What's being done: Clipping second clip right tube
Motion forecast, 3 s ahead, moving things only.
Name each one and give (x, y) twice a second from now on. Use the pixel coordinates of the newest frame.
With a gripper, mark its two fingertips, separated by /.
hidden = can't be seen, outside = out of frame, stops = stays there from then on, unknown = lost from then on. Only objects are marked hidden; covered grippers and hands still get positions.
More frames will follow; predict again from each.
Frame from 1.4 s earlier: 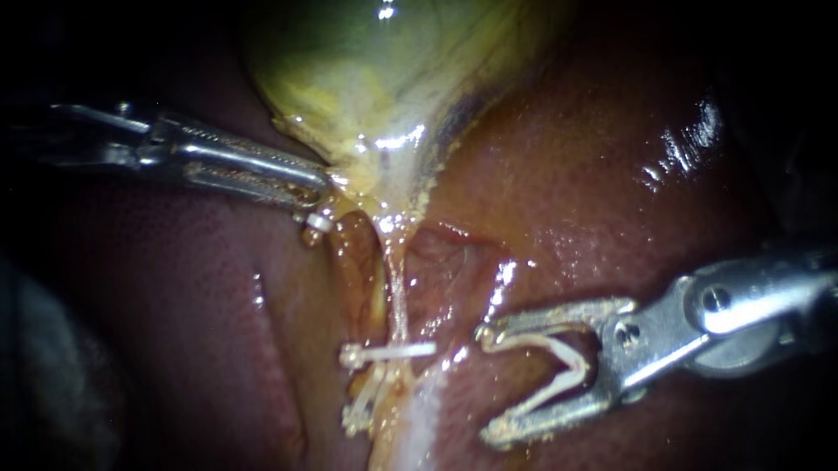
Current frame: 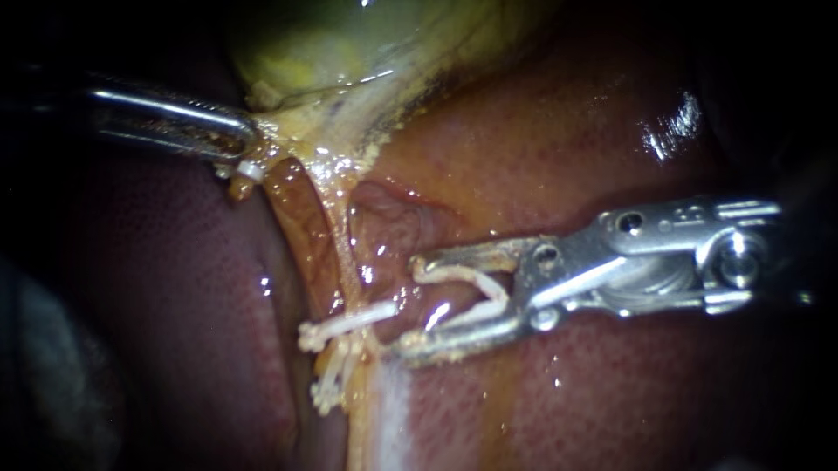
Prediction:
white surgical clip: (457, 302) (380, 296) (346, 313) (327, 334) (312, 344) (302, 338) (292, 331)
thin pinkish tissue tube: (350, 285) (348, 285) (345, 287) (333, 294) (323, 297) (320, 294) (317, 292)
closed white surgical clip: (348, 323) (345, 322) (337, 327) (323, 341) (312, 350) (305, 349) (299, 348)
right gripper: (415, 266)/(385, 355) (350, 265)/(311, 339) (316, 285)/(283, 352) (289, 306)/(263, 376) (268, 319)/(248, 384) (257, 321)/(244, 366) (245, 322)/(239, 349)

